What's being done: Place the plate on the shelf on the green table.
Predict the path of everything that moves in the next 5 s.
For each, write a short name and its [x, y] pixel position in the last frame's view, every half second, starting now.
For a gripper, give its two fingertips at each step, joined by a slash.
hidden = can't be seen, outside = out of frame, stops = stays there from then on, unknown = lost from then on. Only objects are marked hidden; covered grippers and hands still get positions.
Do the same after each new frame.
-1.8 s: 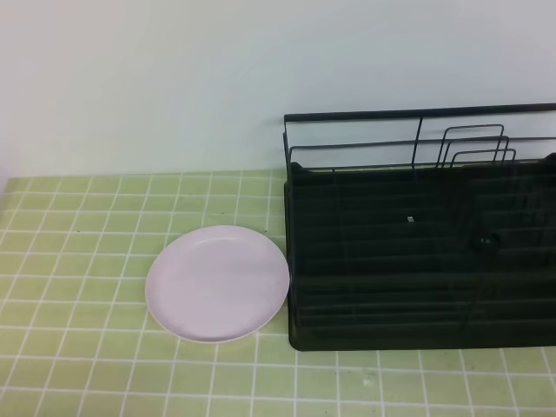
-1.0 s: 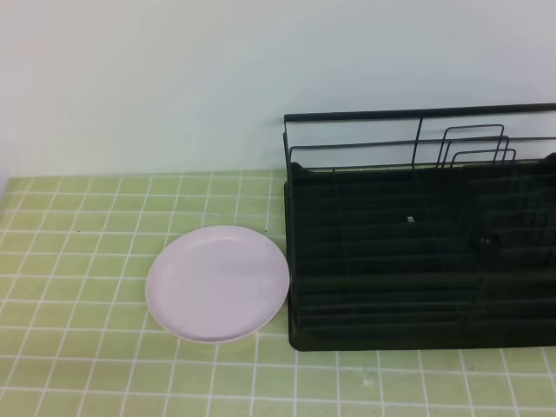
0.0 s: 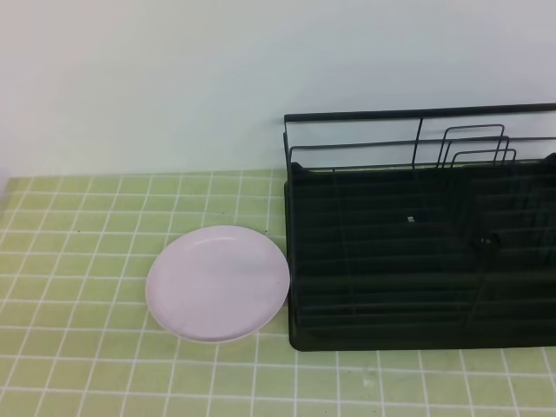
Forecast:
pale pink plate: [217, 283] [217, 283] [217, 283] [217, 283] [217, 283] [217, 283] [217, 283] [213, 283] [205, 289] [200, 292] [190, 261]
left gripper: outside outside outside [102, 230]/[66, 232] [164, 276]/[128, 273] [170, 266]/[133, 267] [163, 283]/[134, 284] [154, 285]/[137, 284] [145, 288]/[133, 286] [142, 288]/[129, 285] [130, 254]/[118, 251]

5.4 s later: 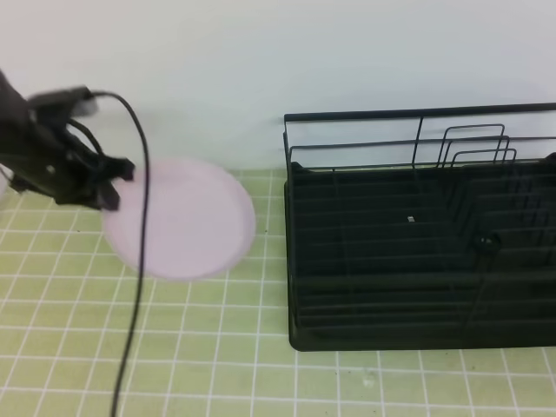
pale pink plate: [178, 220] [312, 186] [445, 153] [552, 117] [554, 74] [554, 94] [544, 98] [515, 126] [507, 143] [500, 156] [497, 168]
left gripper: [114, 209]/[102, 208] [257, 140]/[245, 143] [401, 70]/[389, 78] [523, 17]/[511, 25] [554, 33]/[549, 17] [242, 79]/[230, 144] [46, 193]/[49, 240] [31, 261]/[43, 273] stops
right gripper: outside outside outside outside outside outside outside [535, 106]/[539, 95] [520, 125]/[524, 113] [511, 137]/[515, 125] [506, 141]/[511, 112]

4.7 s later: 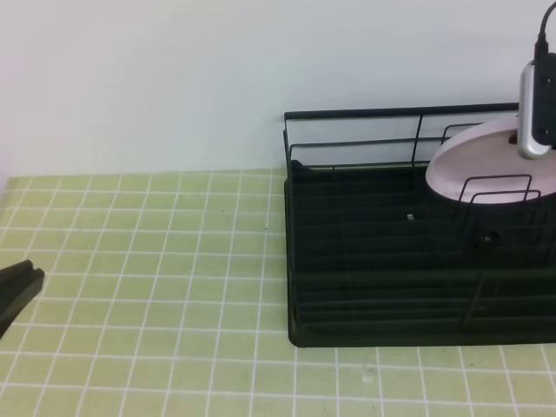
pale pink plate: [499, 160] [495, 173] [494, 169] stops
left gripper: [30, 262]/[43, 275] [30, 262]/[42, 274] [16, 255]/[25, 384] [12, 266]/[34, 401] [11, 272]/[41, 399] [11, 271]/[41, 399] [13, 272]/[42, 400] stops
right gripper: [509, 141]/[513, 128] [505, 141]/[509, 102] outside outside outside outside outside outside outside outside outside

